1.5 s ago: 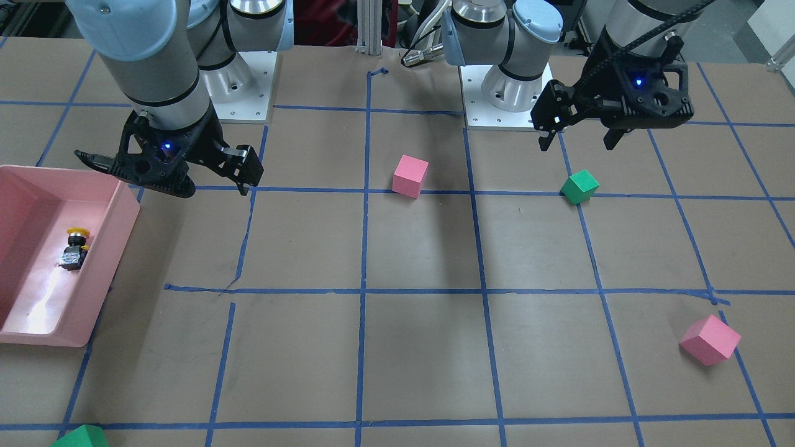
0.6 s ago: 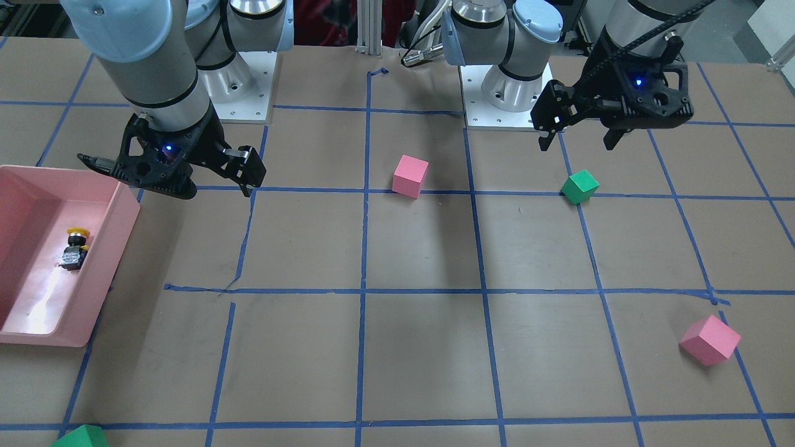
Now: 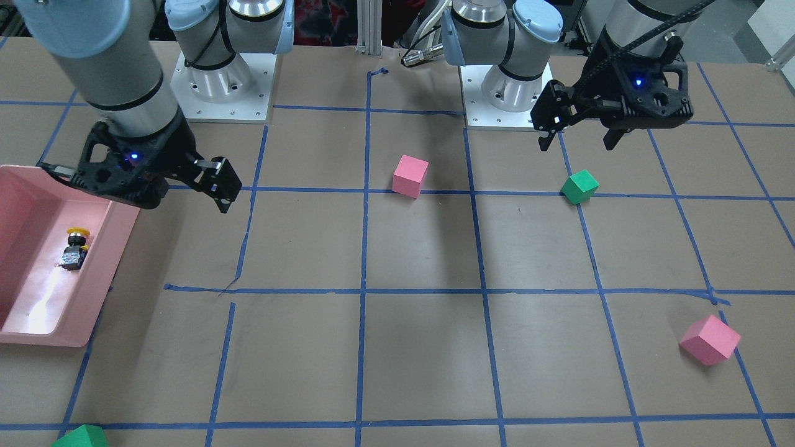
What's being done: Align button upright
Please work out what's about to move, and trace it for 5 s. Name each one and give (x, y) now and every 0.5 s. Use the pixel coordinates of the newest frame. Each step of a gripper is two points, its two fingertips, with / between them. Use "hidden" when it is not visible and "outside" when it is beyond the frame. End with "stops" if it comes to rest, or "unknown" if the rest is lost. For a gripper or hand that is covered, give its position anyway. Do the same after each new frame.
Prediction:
robot's right gripper: (223, 208)/(167, 194) (97, 242)/(41, 229) (44, 258)/outside (55, 264)/(8, 253) (74, 269)/(32, 259) (77, 270)/(46, 263) (56, 267)/(56, 267) (31, 250)/(31, 250) (25, 256)/(25, 256) (53, 258)/(18, 254) (58, 258)/(4, 254)

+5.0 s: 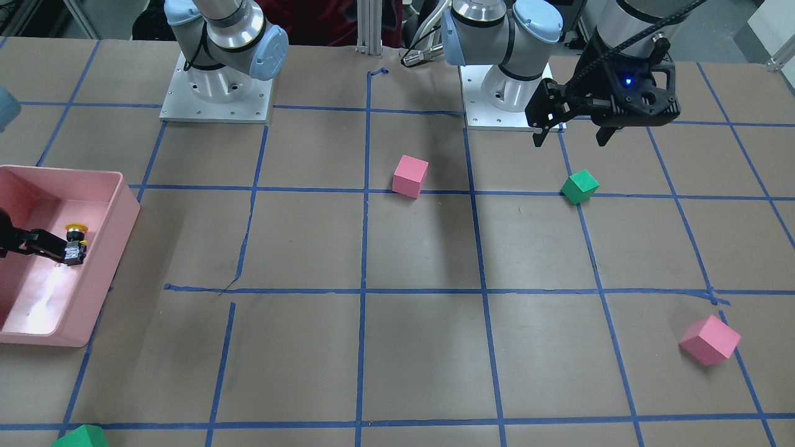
yellow-capped black push button: (73, 245) (73, 245) (73, 245) (73, 245) (73, 245) (73, 245) (70, 245) (64, 246) (80, 252) (115, 264) (150, 276)
robot's right gripper: (58, 258)/(5, 253) (71, 261)/(20, 260) (54, 239)/(6, 238) (48, 225)/(6, 218) (63, 262)/(21, 252) (74, 270)/(33, 260) (95, 263)/(57, 255) (88, 263)/(69, 258) (47, 260)/(28, 255) (33, 261)/(10, 256) (142, 292)/(120, 287)

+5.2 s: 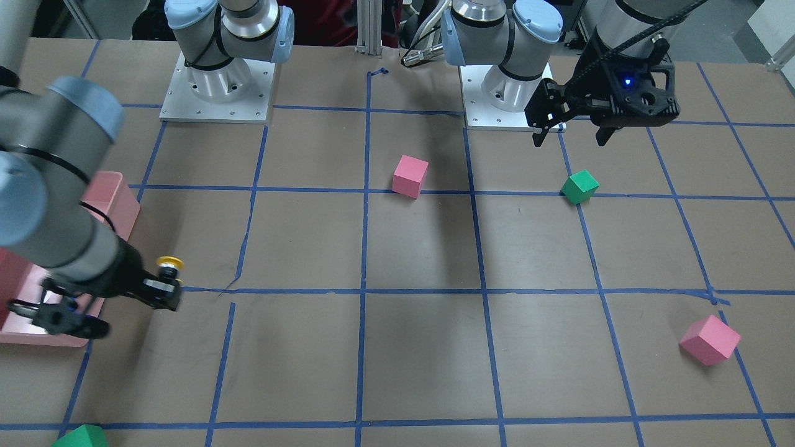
yellow-capped black push button: (168, 282) (304, 319) (355, 327) (368, 328) (373, 328) stops
robot's left gripper: (596, 141)/(538, 143) (594, 141)/(536, 142) (594, 141)/(536, 142) (594, 141)/(536, 142) (593, 140)/(536, 141) (594, 140)/(537, 139) (595, 140)/(537, 139) (595, 140)/(537, 139) (595, 140)/(538, 139) (594, 141)/(536, 141) (569, 166)/(514, 170)
robot's right gripper: (215, 318)/(192, 313) (320, 343)/(298, 339) (369, 349)/(348, 344) (385, 342)/(365, 337) (387, 344)/(364, 341) (391, 333)/(345, 330) (324, 297)/(273, 300) (231, 262)/(175, 270) (181, 240)/(123, 243) (198, 224)/(138, 229) (239, 215)/(178, 220)

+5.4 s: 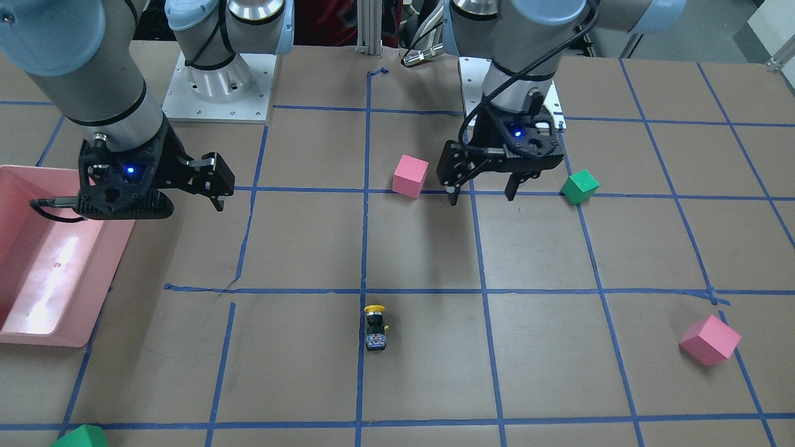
robot's left gripper: (510, 195)/(458, 200) (458, 230)/(410, 236) (418, 254)/(372, 262) (398, 274)/(354, 281) (390, 286)/(347, 292) (384, 306)/(339, 308) (387, 310)/(343, 310) (393, 314)/(356, 315) (388, 318)/(365, 318) (391, 321)/(370, 322) (403, 322)/(381, 324)
robot's right gripper: (222, 207)/(158, 209) (211, 196)/(145, 196) (213, 193)/(148, 193) (217, 193)/(153, 193) (228, 193)/(165, 193) (231, 193)/(169, 193) (232, 194)/(170, 194) (231, 195)/(169, 195) (230, 195)/(168, 195) (227, 194)/(163, 194) (225, 196)/(162, 196)

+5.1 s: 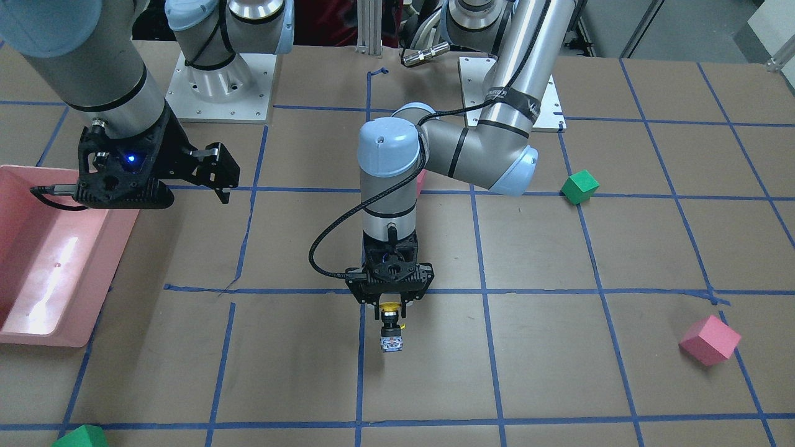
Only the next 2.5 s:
yellow-capped black push button: (391, 328) (381, 299) (375, 297) (369, 298) (363, 299) (363, 299)
robot's left gripper: (402, 316)/(380, 318) (391, 281)/(371, 289) (371, 281)/(354, 291) (372, 280)/(355, 292) (372, 283)/(355, 294) (410, 276)/(370, 302)
robot's right gripper: (225, 198)/(161, 198) (224, 202)/(160, 202) (225, 197)/(162, 196) (227, 189)/(165, 187) (230, 183)/(169, 182) (232, 183)/(171, 182)

